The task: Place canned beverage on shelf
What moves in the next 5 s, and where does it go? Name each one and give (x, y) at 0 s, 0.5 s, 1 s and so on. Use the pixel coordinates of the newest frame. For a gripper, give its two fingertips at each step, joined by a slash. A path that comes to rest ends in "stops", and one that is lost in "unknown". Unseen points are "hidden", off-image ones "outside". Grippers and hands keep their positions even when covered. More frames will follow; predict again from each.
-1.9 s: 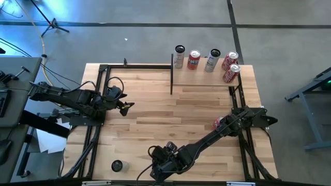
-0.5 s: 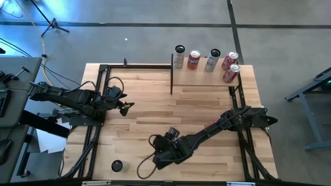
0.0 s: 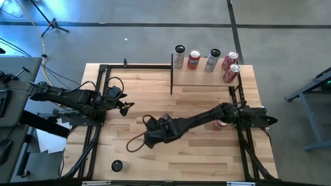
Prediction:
robot's right gripper: (149, 132)/(154, 125) (148, 114)/(155, 108) (141, 107)/(146, 100) (137, 105)/(140, 97) (141, 101)/(145, 95) (159, 91)/(166, 85) (181, 99)/(188, 93) (187, 96)/(195, 91) (185, 105)/(193, 101) stops

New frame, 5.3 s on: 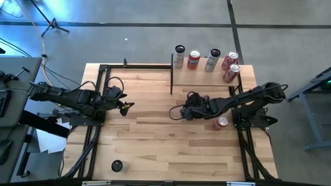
silver can with black lid: hidden (189, 108) (189, 108) (189, 108) (189, 107) (192, 104) (200, 95) (211, 85) (214, 78) (214, 75) (213, 74)
robot's right gripper: (183, 104)/(191, 100) (182, 106)/(194, 101) (182, 107)/(194, 103) (185, 106)/(196, 103) (183, 106)/(193, 102) (183, 106)/(190, 104) (191, 97)/(198, 94) (209, 81)/(217, 79) (210, 77)/(218, 75) (209, 74)/(217, 73) (209, 71)/(217, 71)

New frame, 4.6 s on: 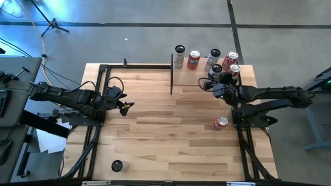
robot's right gripper: (209, 73)/(217, 72) (209, 71)/(217, 71) (208, 70)/(217, 70) (208, 70)/(218, 70) (208, 70)/(219, 70) (204, 75)/(217, 73) (205, 84)/(218, 83) (203, 95)/(214, 95) (206, 109)/(217, 109) (218, 114)/(230, 110) (215, 123)/(227, 118)

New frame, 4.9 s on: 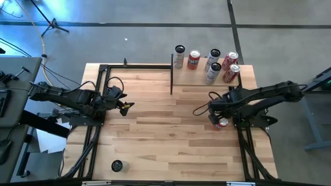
red soda can: (220, 123) (220, 123) (219, 123) (217, 121) (206, 113) (192, 107) (189, 107) (186, 107) stops
robot's right gripper: (215, 122)/(227, 117) (214, 127)/(226, 123) (213, 124)/(224, 121) (211, 122)/(219, 120) (201, 116)/(209, 111) (188, 111)/(194, 104) (182, 109)/(188, 103) (181, 109)/(188, 103) (181, 111)/(191, 104) (182, 114)/(195, 108) (177, 117)/(189, 115)

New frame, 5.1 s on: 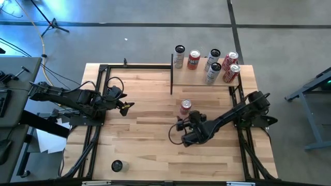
red soda can: (185, 107) (185, 107) (185, 107) (184, 108) (183, 104) (189, 86) (192, 80) (195, 75) stops
robot's right gripper: (177, 116)/(189, 113) (178, 112)/(190, 109) (178, 107)/(190, 105) (179, 107)/(187, 106) (178, 104)/(187, 102) (185, 85)/(194, 84) (188, 78)/(198, 78) (190, 74)/(200, 75) (190, 71)/(200, 73) (187, 73)/(200, 74) (186, 75)/(200, 75)

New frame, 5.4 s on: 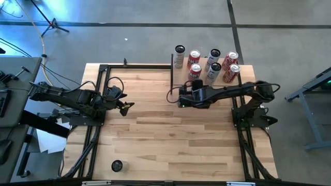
silver can with black lid: (120, 166) (120, 166) (120, 166) (120, 166) (120, 166) (120, 166) (120, 166) (120, 166) (123, 162) stops
robot's left gripper: (127, 96)/(134, 103) (127, 96)/(134, 103) (127, 96)/(134, 103) (127, 96)/(134, 103) (129, 99)/(136, 103) (138, 135)/(137, 139) (117, 158)/(120, 166) (113, 155)/(115, 166) (115, 150)/(119, 161) (116, 150)/(119, 161) (114, 154)/(116, 165)
robot's right gripper: (185, 84)/(199, 84) (179, 111)/(191, 110) (181, 148)/(189, 136) (202, 147)/(209, 134) (210, 150)/(219, 141) (211, 167)/(220, 159) stops

